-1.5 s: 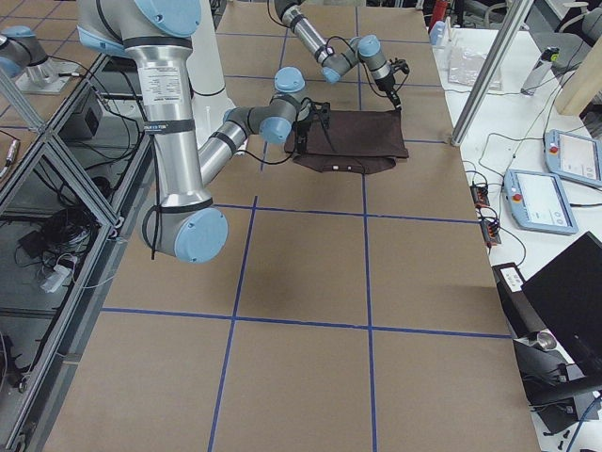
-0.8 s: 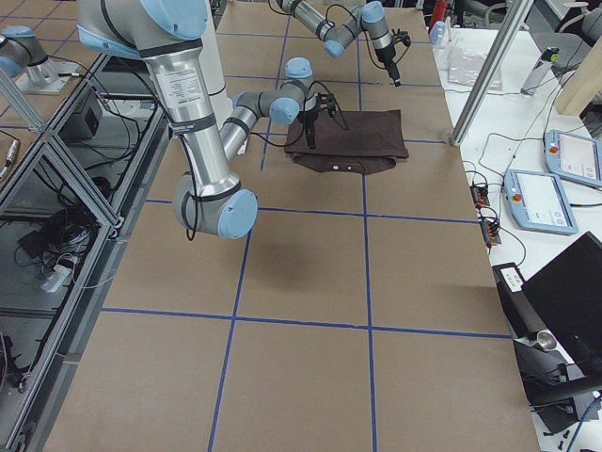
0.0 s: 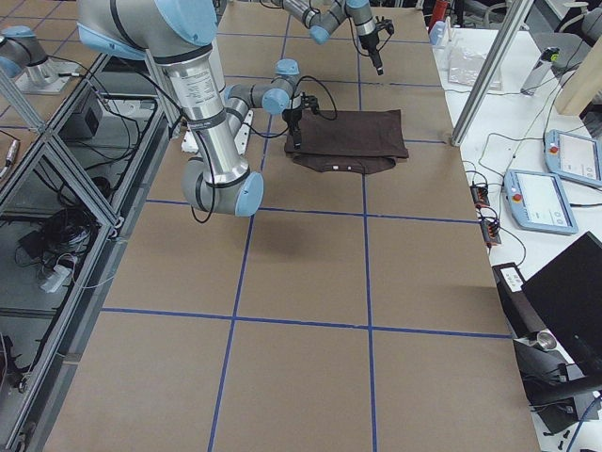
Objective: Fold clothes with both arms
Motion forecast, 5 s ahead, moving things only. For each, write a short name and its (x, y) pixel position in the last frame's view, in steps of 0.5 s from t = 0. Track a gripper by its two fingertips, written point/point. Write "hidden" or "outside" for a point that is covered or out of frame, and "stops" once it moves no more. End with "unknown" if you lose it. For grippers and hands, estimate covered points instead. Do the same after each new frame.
robot's left gripper: (376, 67)/(381, 75) (376, 67)/(380, 75) (376, 67)/(380, 75) (376, 67)/(380, 76) (376, 68)/(380, 76) (376, 68)/(380, 76) (375, 68)/(379, 76) (368, 68)/(372, 75) (363, 67)/(367, 74) stops
robot's right gripper: (292, 136)/(297, 149) (291, 142)/(296, 154) (290, 146)/(295, 158) (293, 150)/(298, 162) (296, 160)/(301, 171) (303, 163)/(309, 175) (326, 145)/(332, 159) (336, 142)/(341, 157) (359, 146)/(364, 160) (369, 154)/(373, 168) (380, 165)/(385, 179)

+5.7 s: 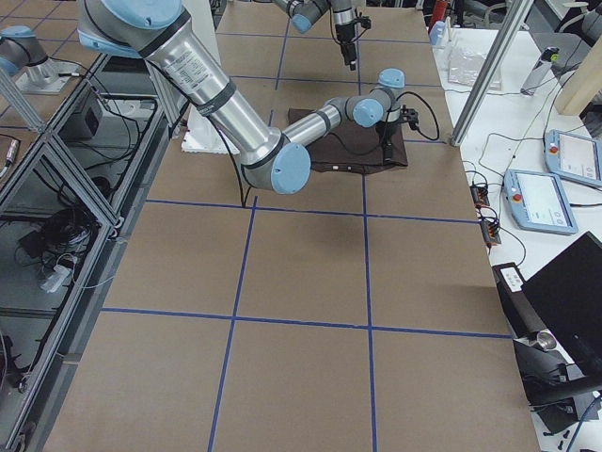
robot's left gripper: (347, 67)/(352, 72) (301, 89)/(310, 95) (293, 103)/(303, 111) (292, 106)/(301, 114) (290, 107)/(300, 116) (291, 110)/(298, 117) (291, 111)/(297, 116) (294, 114)/(294, 114) (293, 110)/(293, 110) stops
robot's right gripper: (381, 146)/(385, 162) (356, 124)/(357, 141) (345, 119)/(345, 137) (344, 119)/(344, 137) (344, 119)/(344, 138) (344, 120)/(344, 138) (344, 121)/(344, 139) (344, 121)/(344, 139) (341, 122)/(339, 140) (314, 125)/(310, 142) (298, 135)/(289, 149)

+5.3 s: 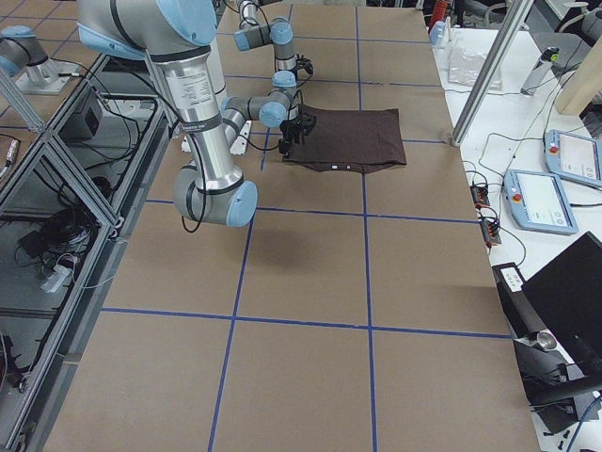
dark brown T-shirt: (345, 139) (345, 139) (345, 139) (345, 139) (345, 139) (345, 139) (346, 139) (342, 138) (332, 137) (321, 136) (329, 135)
robot's left gripper: (294, 108)/(294, 108) (294, 107)/(294, 107) (294, 107)/(294, 107) (294, 107)/(294, 107) (294, 107)/(294, 107) (295, 106)/(295, 106) (295, 106)/(296, 106) (292, 98)/(292, 98) (273, 88)/(273, 89) (275, 84)/(275, 84) (308, 85)/(308, 86)
robot's right gripper: (296, 144)/(287, 158) (300, 150)/(290, 163) (300, 152)/(291, 165) (300, 153)/(291, 166) (299, 155)/(292, 165) (298, 156)/(295, 160) (299, 152)/(299, 153) (295, 144)/(295, 145) (276, 126)/(276, 126) (286, 128)/(285, 129) (319, 132)/(319, 132)

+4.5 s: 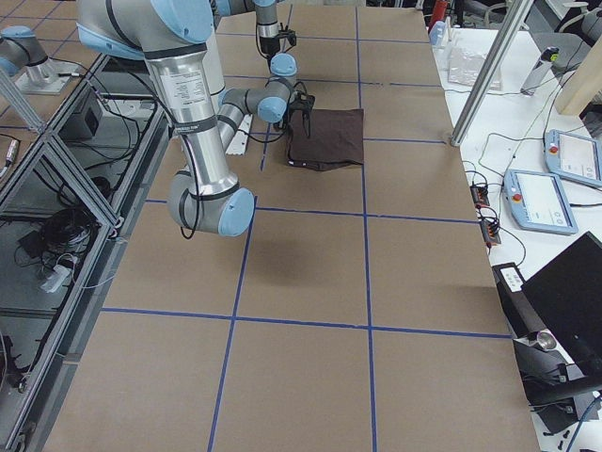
dark brown T-shirt: (321, 136) (329, 135) (337, 135) stops
robot's left gripper: (275, 84)/(275, 84) (308, 85)/(308, 86) (360, 96)/(360, 96) (378, 91)/(383, 97) (381, 68)/(384, 76) (368, 24)/(365, 33) outside outside outside/(335, 1) outside outside
robot's right gripper: (286, 128)/(286, 129) (320, 132)/(319, 133) (355, 150)/(354, 152) (382, 153)/(376, 166) (402, 165)/(397, 184) (403, 232)/(406, 257) (371, 290)/(378, 321) (354, 284)/(359, 317) (340, 269)/(344, 302) (321, 268)/(322, 301) (314, 280)/(313, 313)

